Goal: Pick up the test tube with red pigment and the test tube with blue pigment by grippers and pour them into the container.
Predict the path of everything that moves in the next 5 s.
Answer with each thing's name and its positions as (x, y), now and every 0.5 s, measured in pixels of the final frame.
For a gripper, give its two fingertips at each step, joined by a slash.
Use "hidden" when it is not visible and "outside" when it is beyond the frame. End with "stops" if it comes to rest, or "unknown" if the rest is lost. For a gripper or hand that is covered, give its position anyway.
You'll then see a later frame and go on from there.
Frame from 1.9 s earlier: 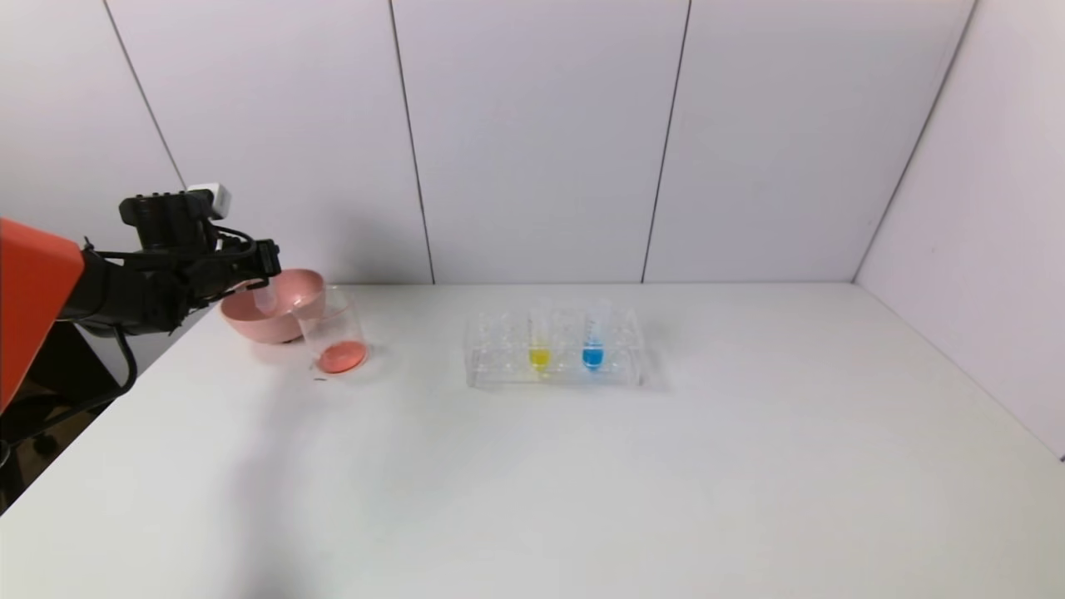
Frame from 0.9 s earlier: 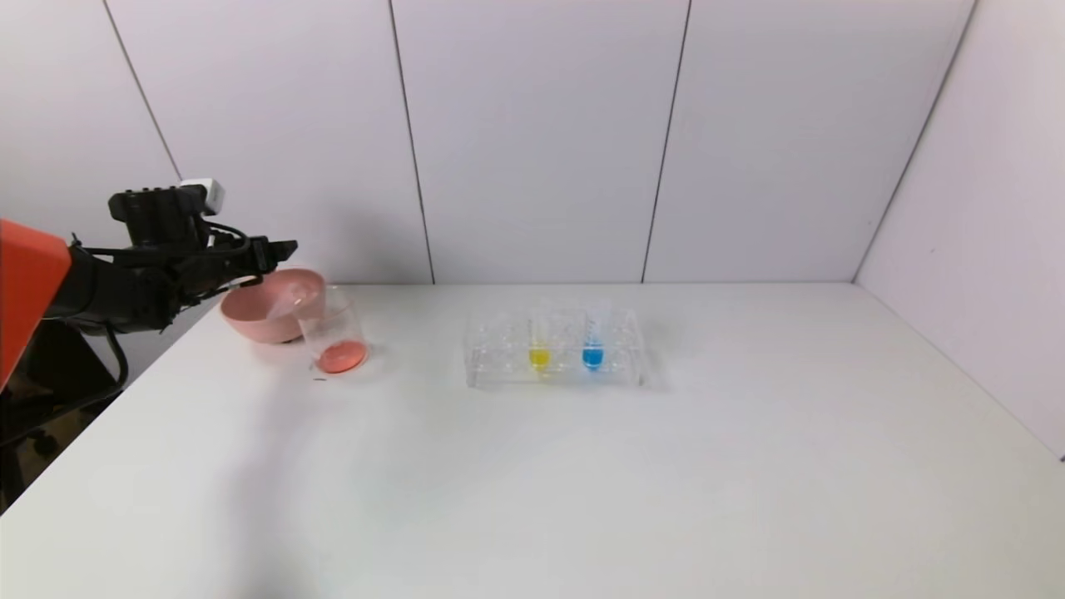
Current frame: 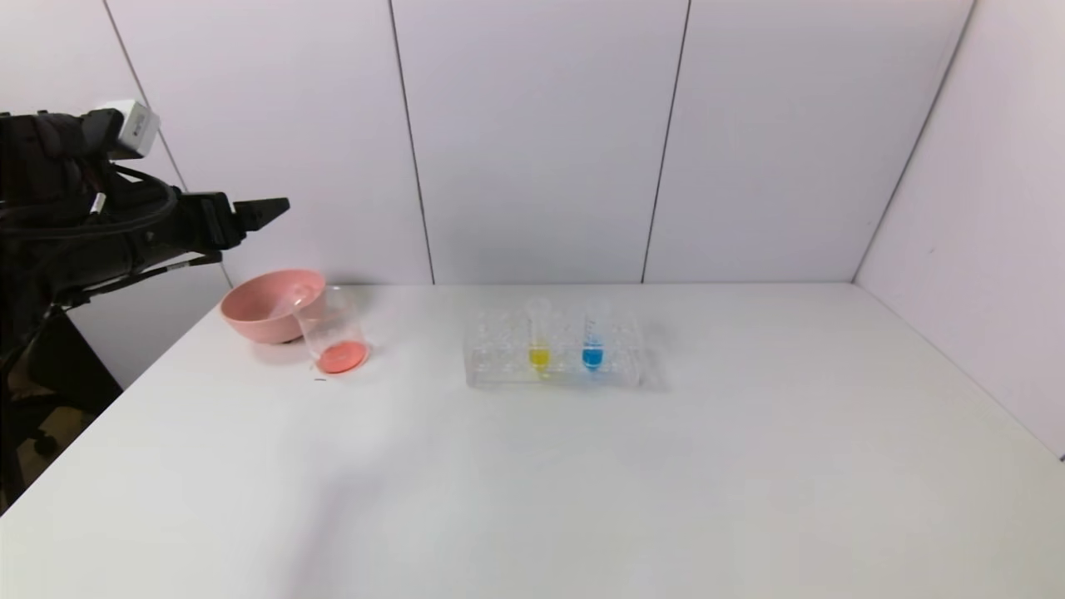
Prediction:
robot's left gripper: (202, 207)/(275, 203) (255, 219)/(326, 224) (316, 243)/(381, 259) (390, 269)/(453, 302) (466, 288)/(536, 327) (523, 305)/(600, 339) (552, 316)/(629, 341) (557, 318)/(630, 338) stops

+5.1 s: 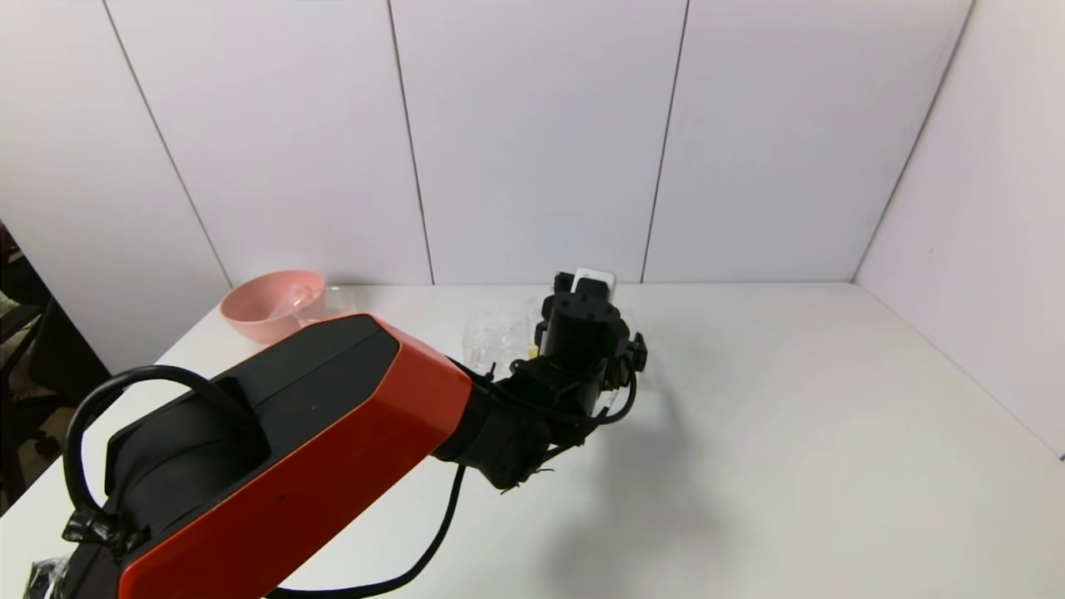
robot's left gripper: (563, 319)/(632, 335) (563, 320)/(631, 336) (586, 327)/(601, 330) (584, 324)/(597, 327) (583, 321)/(596, 324) (584, 305)/(598, 308) (585, 291)/(599, 294) (593, 274)/(608, 277) (587, 248)/(602, 251) (558, 220)/(575, 223) (487, 211)/(504, 213)

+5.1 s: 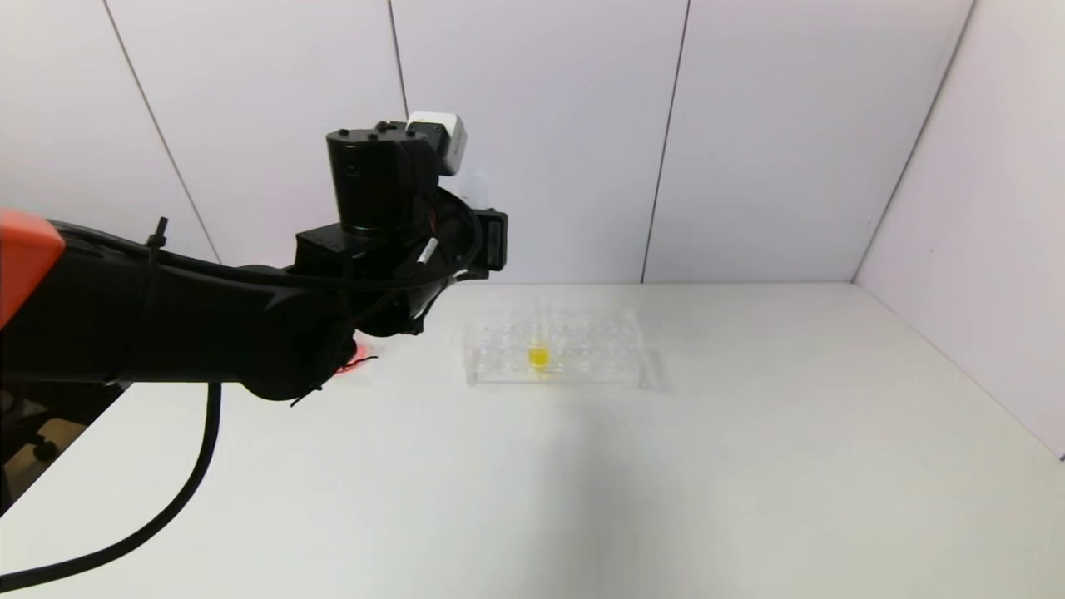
test tube for blue pigment: (476, 223) (407, 223) (344, 225) (290, 228) (271, 238) (255, 250) (242, 256) (240, 248) stops
robot's left gripper: (478, 211)/(494, 213) (407, 213)/(422, 215) (343, 215)/(358, 216) (283, 216)/(298, 217) (234, 224)/(249, 225) (217, 230)/(232, 230) (232, 247)/(247, 248) (230, 238)/(244, 239) (235, 242)/(248, 243) (229, 239)/(241, 243) (238, 233)/(247, 239)

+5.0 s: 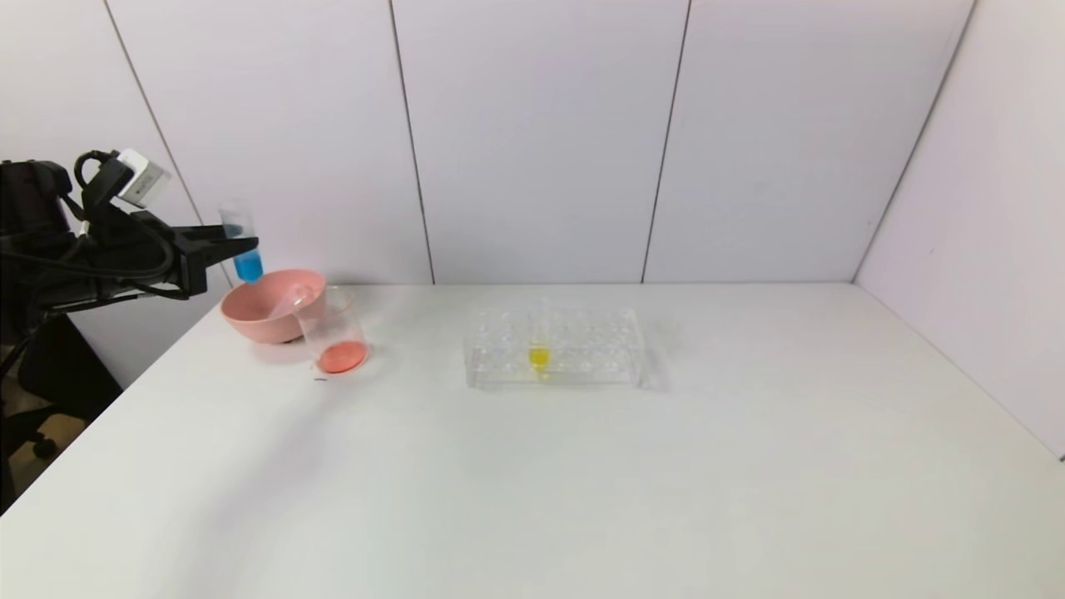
test tube for blue pigment: (241, 245) (251, 260) (246, 271) (242, 276) (244, 275) (247, 276) (253, 284) (259, 290) stops
robot's left gripper: (238, 233)/(247, 239) (247, 248)/(255, 255) (247, 260)/(253, 269) (242, 265)/(247, 274) (244, 263)/(248, 274) (250, 267)/(252, 278) (253, 274)/(255, 285) (263, 280)/(265, 291) (268, 284)/(270, 295) stops

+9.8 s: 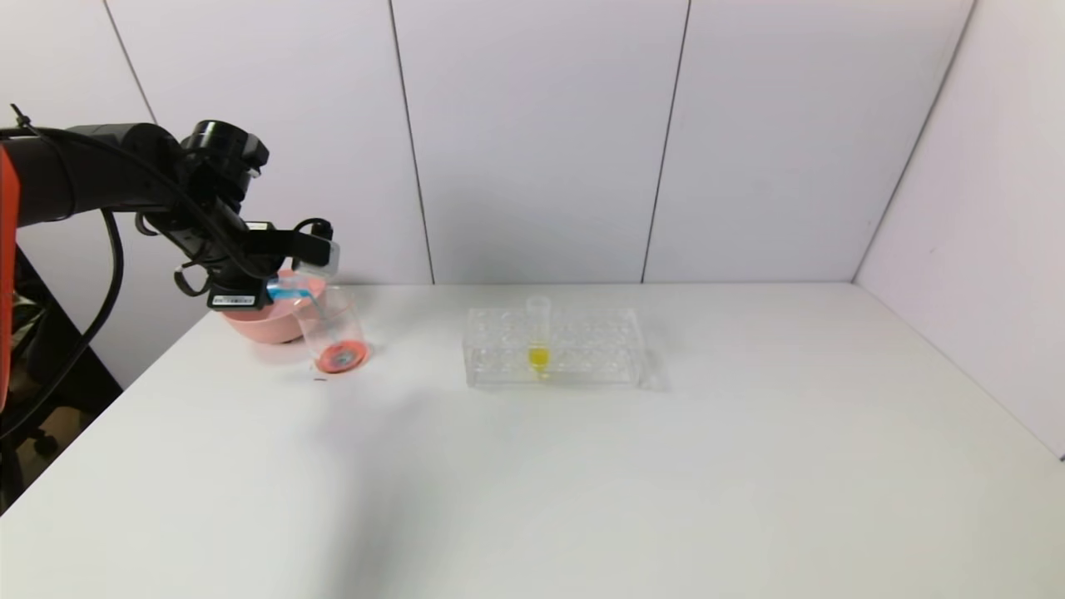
test tube for blue pigment: (276, 288) (278, 288) (278, 288) (277, 287) (275, 285) (271, 280) (265, 260) (266, 213) (268, 176) (271, 201) (271, 237)
robot's left gripper: (270, 283)/(268, 296) (270, 283)/(268, 296) (269, 283)/(268, 295) (262, 283)/(261, 296) (264, 281)/(263, 294) (268, 277)/(266, 290) (266, 258)/(267, 271) (269, 216)/(280, 226) (262, 177)/(278, 177) (279, 177)/(294, 177) (270, 220)/(284, 219)

